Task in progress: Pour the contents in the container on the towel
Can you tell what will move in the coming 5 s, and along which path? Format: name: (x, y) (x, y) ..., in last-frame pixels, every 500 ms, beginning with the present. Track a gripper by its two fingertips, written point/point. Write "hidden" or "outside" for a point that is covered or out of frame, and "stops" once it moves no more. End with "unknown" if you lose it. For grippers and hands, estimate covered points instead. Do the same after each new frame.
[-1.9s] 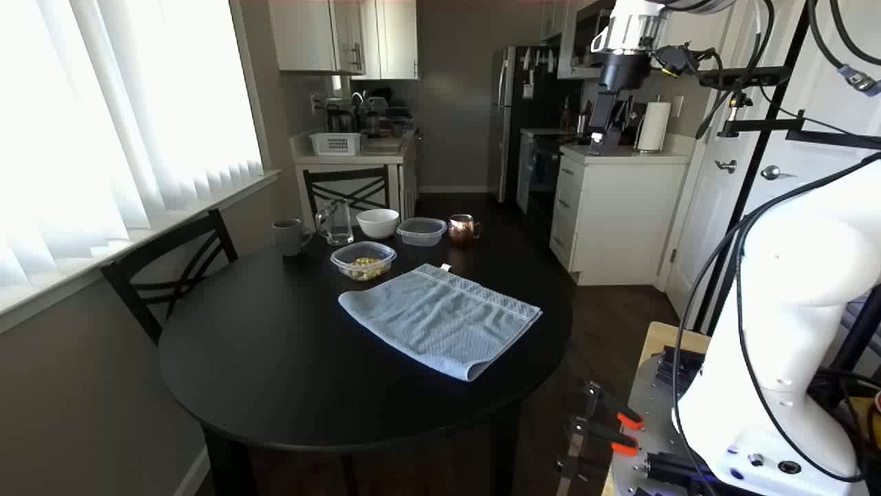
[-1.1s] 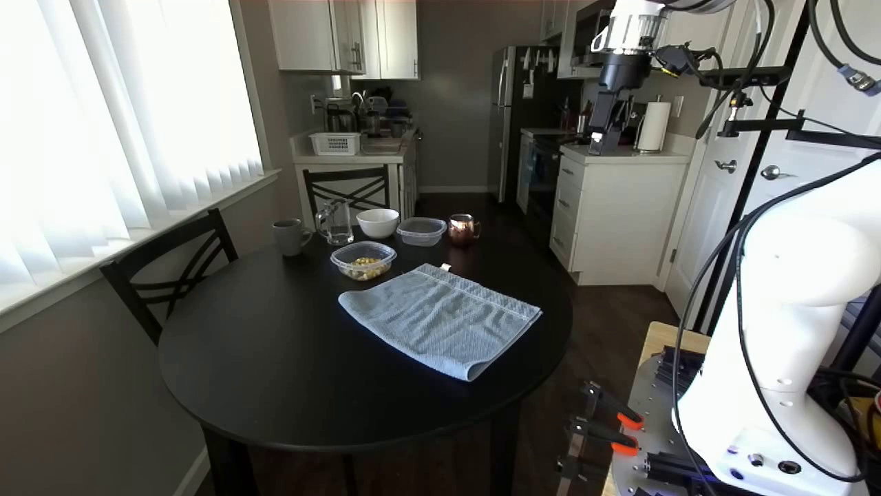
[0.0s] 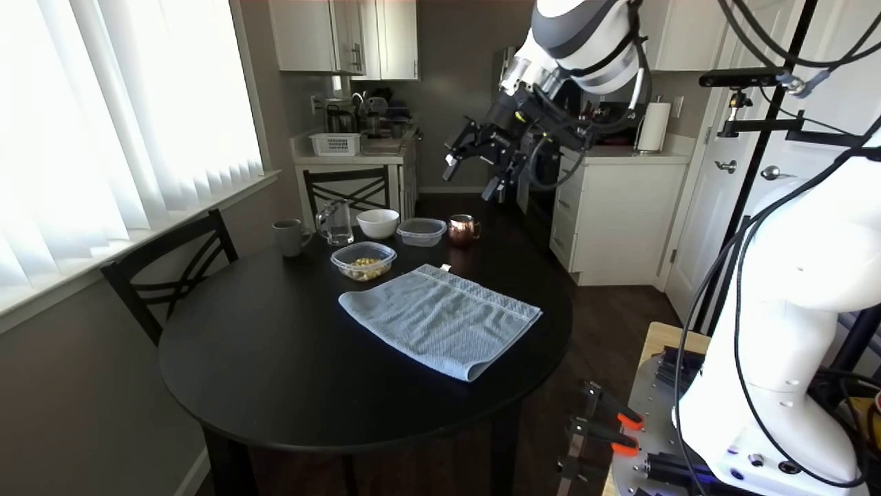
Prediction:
gripper: (483, 199)/(447, 181) (440, 218)/(403, 196) (440, 226)/(412, 200) (446, 225)/(419, 198) (446, 226)/(419, 199) (451, 244)/(433, 217) (441, 263)/(429, 235) (407, 243)/(392, 215) (387, 208)/(370, 183) (395, 232)/(378, 211) (395, 265)/(381, 245)

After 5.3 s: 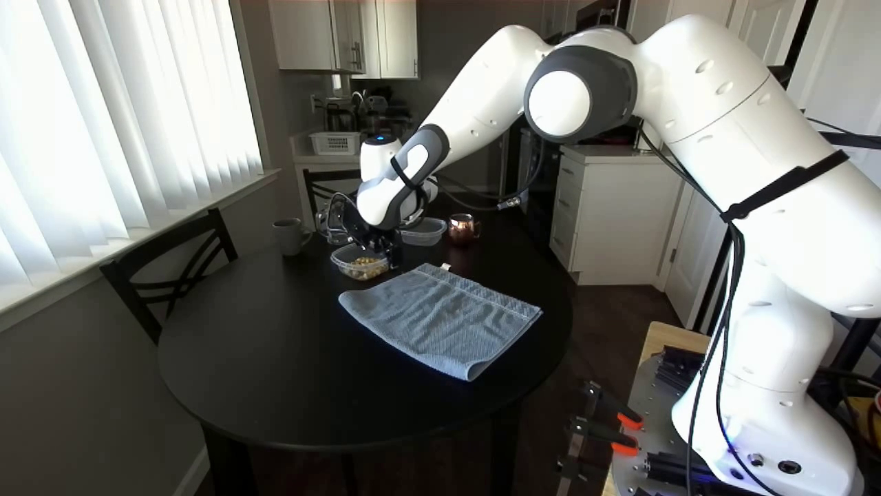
clear plastic container: (363, 260) (363, 260) (364, 260) (365, 260) (366, 260) (369, 257) (365, 237) (379, 231) (400, 234) (419, 243) (437, 249)
yellow snack pieces: (363, 267) (363, 267) (364, 268) (365, 268) (366, 269) (368, 265) (365, 247) (379, 244) (402, 248) (421, 255) (434, 267)
gripper: (393, 271)/(379, 252) (385, 271)/(373, 252) (381, 280)/(371, 263) (372, 274)/(368, 267) (371, 269)/(370, 268) (374, 267)/(373, 265) (373, 242)/(372, 241) (382, 230)/(381, 229) (409, 234)/(407, 234) (426, 229)/(424, 229) (444, 237)/(442, 238)

